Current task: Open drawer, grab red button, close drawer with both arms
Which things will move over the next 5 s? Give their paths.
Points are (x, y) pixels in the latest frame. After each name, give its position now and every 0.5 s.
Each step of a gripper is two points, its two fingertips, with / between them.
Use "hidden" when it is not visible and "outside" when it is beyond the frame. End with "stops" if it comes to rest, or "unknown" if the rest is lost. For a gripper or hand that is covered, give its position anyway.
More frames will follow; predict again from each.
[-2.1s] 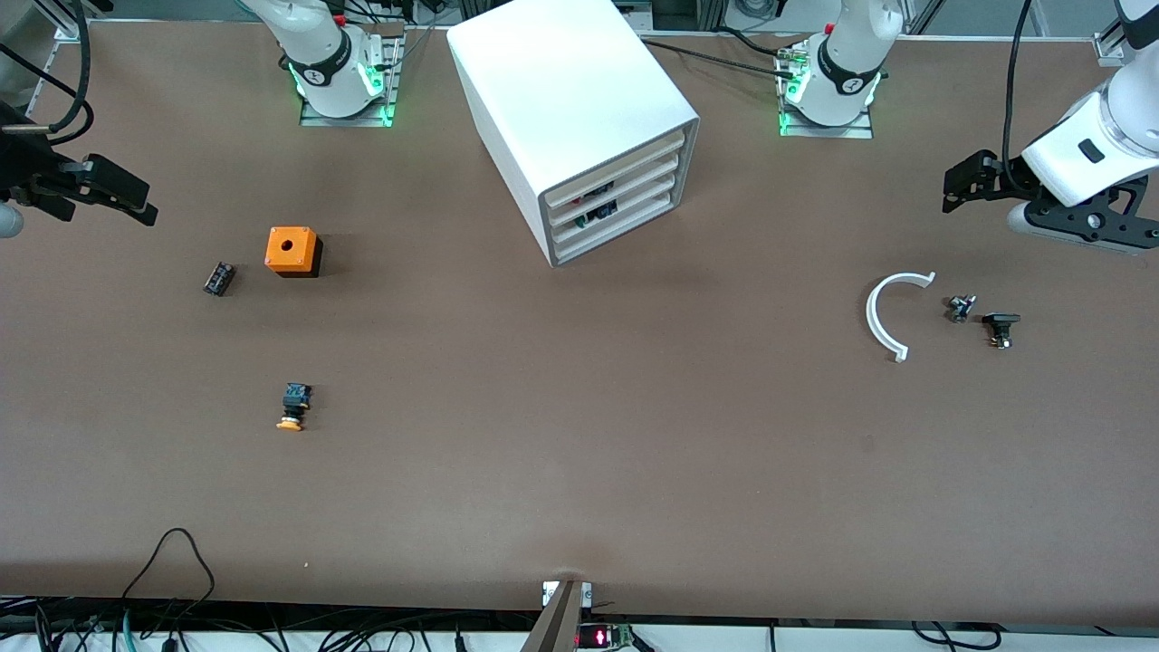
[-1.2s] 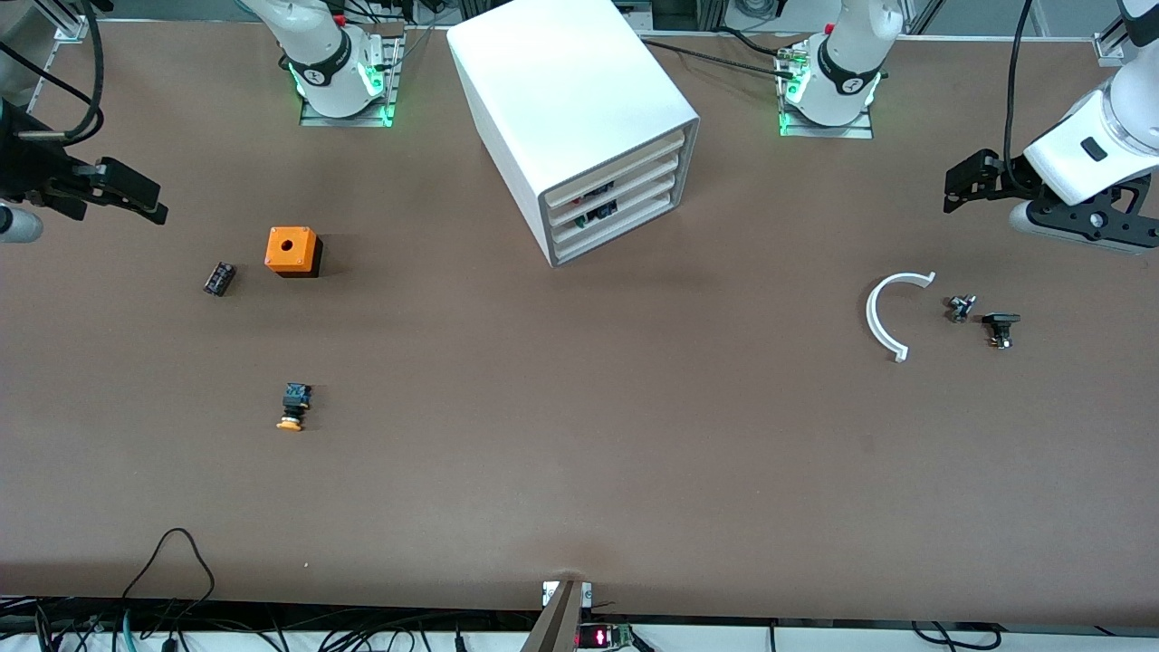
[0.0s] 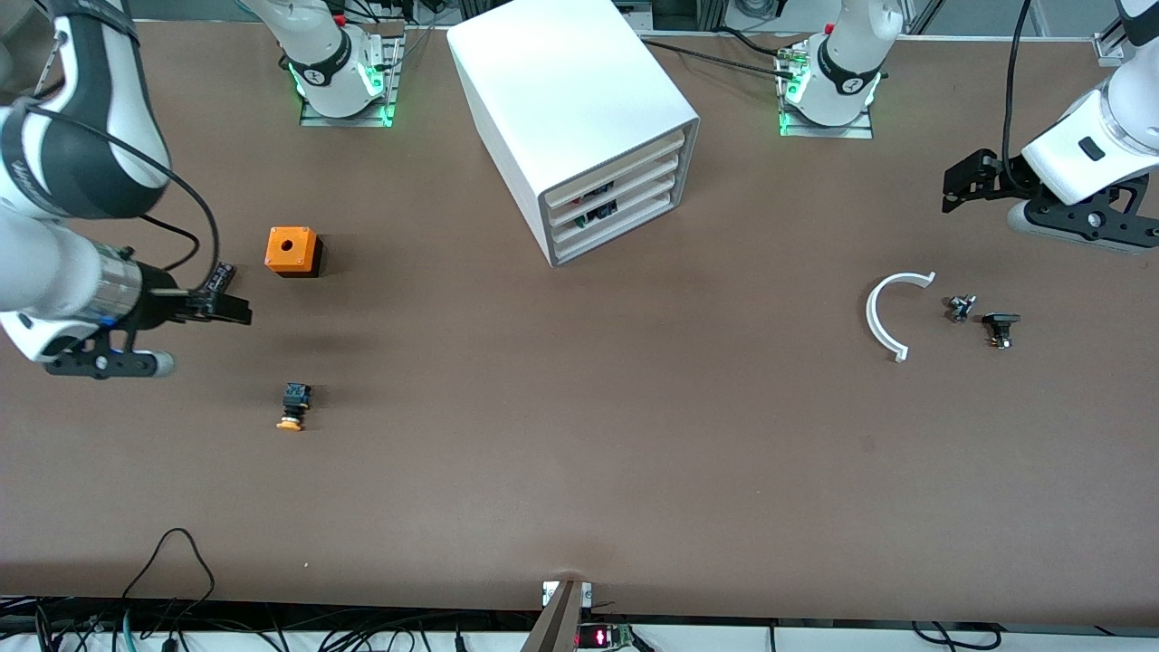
white drawer: (583, 120) (583, 120) (583, 120) (583, 120) (583, 120) (583, 120) (583, 120) (583, 121) (596, 146) (627, 201) (632, 211)
red push button: (596, 187) (596, 187) (596, 187) (596, 187) (596, 187) (596, 187) (596, 187) (596, 188) (610, 211) (644, 259) (648, 271)
robot's left gripper: (946, 207)/(1017, 221) (945, 207)/(1017, 221) (869, 208)/(924, 228) (752, 208)/(788, 234) (688, 215)/(707, 245) (652, 186)/(662, 213) (638, 175)/(646, 197) (632, 175)/(633, 180) (648, 195)/(650, 200) (693, 258)/(695, 263) (698, 253)/(705, 276)
robot's right gripper: (187, 317)/(247, 319) (233, 337)/(291, 341) (286, 341)/(341, 350) (350, 336)/(402, 353) (413, 331)/(460, 358) (463, 330)/(505, 363) (477, 337)/(517, 372) (478, 341)/(517, 378) (478, 344)/(517, 382) (498, 344)/(534, 385) (571, 300)/(604, 343)

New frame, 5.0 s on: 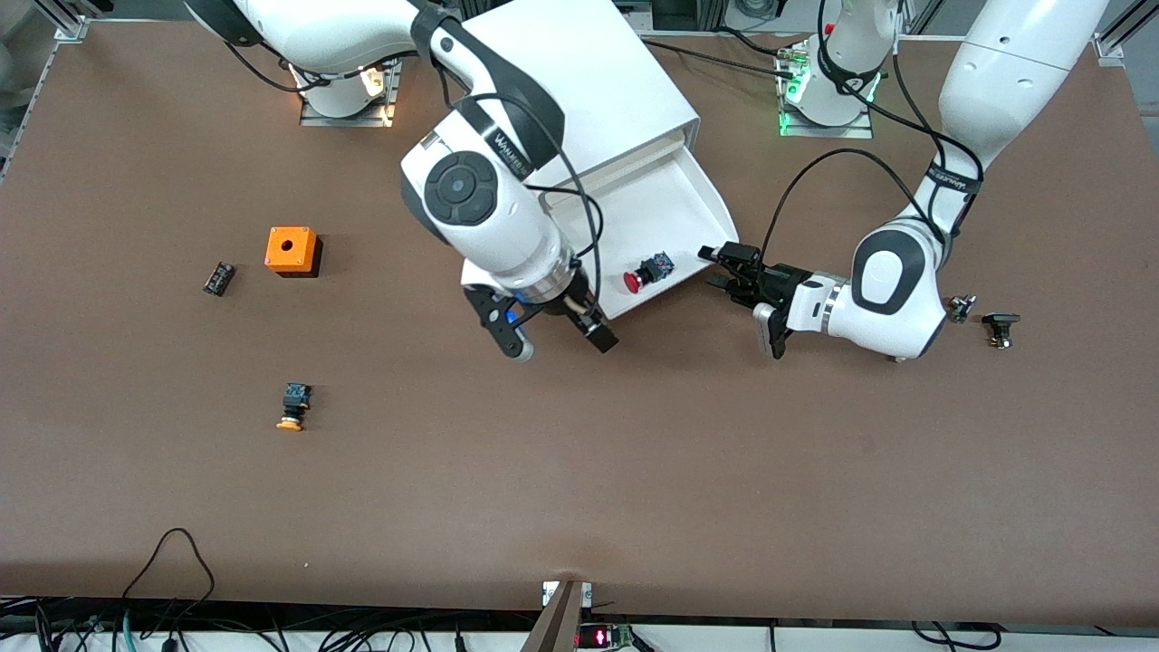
white drawer: (632, 212) (632, 212) (632, 212) (632, 212) (632, 212) (632, 212) (632, 212) (632, 212) (632, 212) (619, 189) (593, 143)
red push button: (648, 272) (648, 272) (648, 272) (648, 272) (647, 271) (610, 286) (504, 351) (392, 393) (353, 412) (340, 422) (337, 420)
robot's left gripper: (699, 253)/(706, 276) (738, 229)/(761, 257) (807, 252)/(854, 277) (839, 275)/(895, 300) (860, 300)/(913, 314) (832, 324)/(885, 326) (764, 334)/(813, 322) (702, 325)/(742, 304) (665, 308)/(707, 286) (639, 285)/(681, 264) (614, 242)/(659, 225)
robot's right gripper: (574, 299)/(607, 342) (635, 252)/(669, 292) (636, 250)/(670, 286) (643, 258)/(663, 279) (650, 257)/(665, 272) (623, 267)/(642, 280) (495, 334)/(518, 341) (372, 381)/(396, 382) (340, 402)/(363, 402) (328, 413)/(349, 414) (324, 411)/(347, 412)

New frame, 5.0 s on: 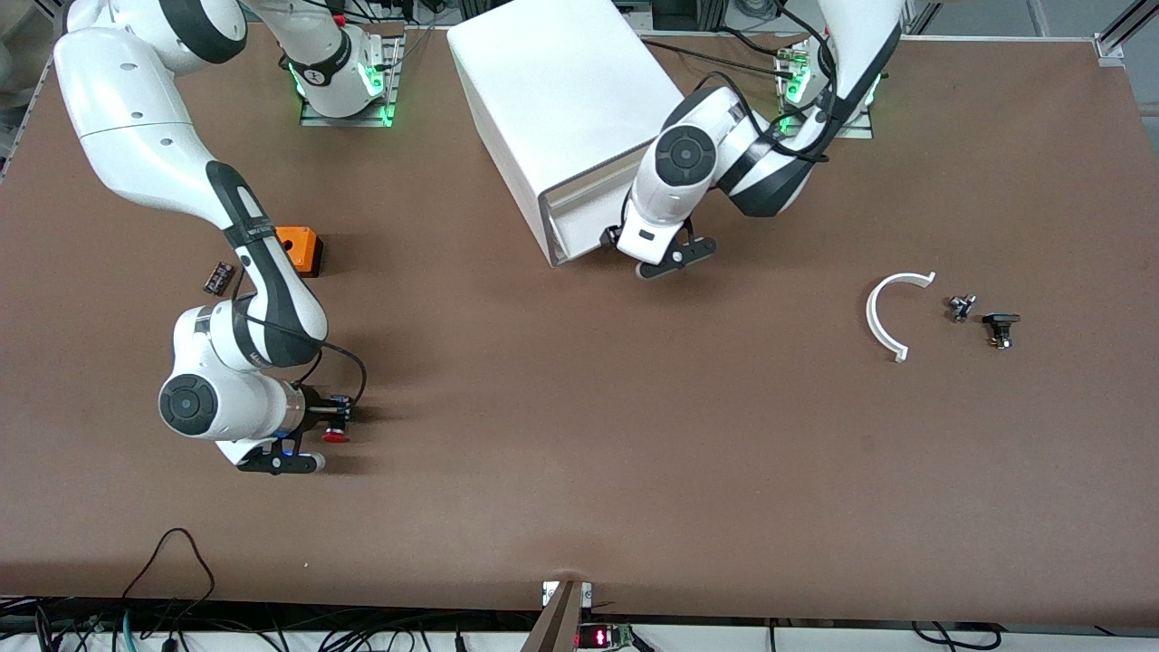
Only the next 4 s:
white drawer: (594, 145) (583, 121) stops
robot's left gripper: (616, 246)/(660, 228) (603, 221)/(648, 204) (597, 215)/(642, 197) (613, 224)/(661, 212) (697, 251)/(756, 249) (824, 257)/(891, 270) (939, 219)/(1007, 241) (938, 215)/(1006, 232) (945, 211)/(1016, 224)
robot's right gripper: (325, 411)/(347, 412) (304, 413)/(352, 415) (248, 407)/(301, 410) (189, 363)/(247, 369) (129, 267)/(199, 276) (127, 245)/(198, 253) (116, 243)/(187, 253) (94, 229)/(167, 241) (103, 230)/(174, 239)

